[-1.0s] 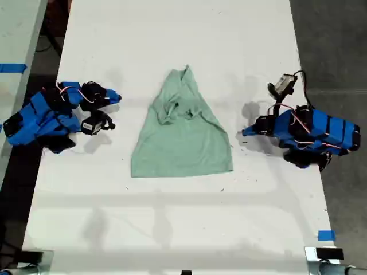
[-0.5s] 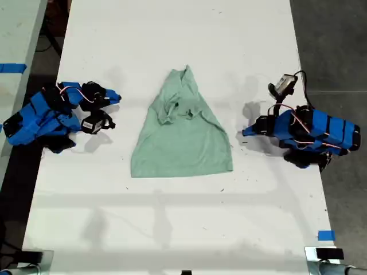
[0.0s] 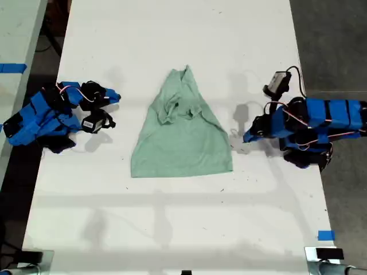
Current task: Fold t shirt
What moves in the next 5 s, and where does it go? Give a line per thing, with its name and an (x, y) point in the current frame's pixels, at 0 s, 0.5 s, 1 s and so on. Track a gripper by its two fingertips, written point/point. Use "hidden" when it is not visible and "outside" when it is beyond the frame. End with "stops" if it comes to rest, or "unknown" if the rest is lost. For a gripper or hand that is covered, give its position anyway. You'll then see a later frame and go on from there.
robot's right gripper: (248, 138)/(247, 138) (240, 148)/(230, 146) (239, 151)/(229, 150) (234, 151)/(227, 150) (230, 150)/(228, 150) (214, 146)/(213, 146) (196, 150)/(193, 150) (197, 148)/(182, 150) (239, 136)/(229, 135) (245, 145)/(240, 145) (244, 139)/(243, 139)

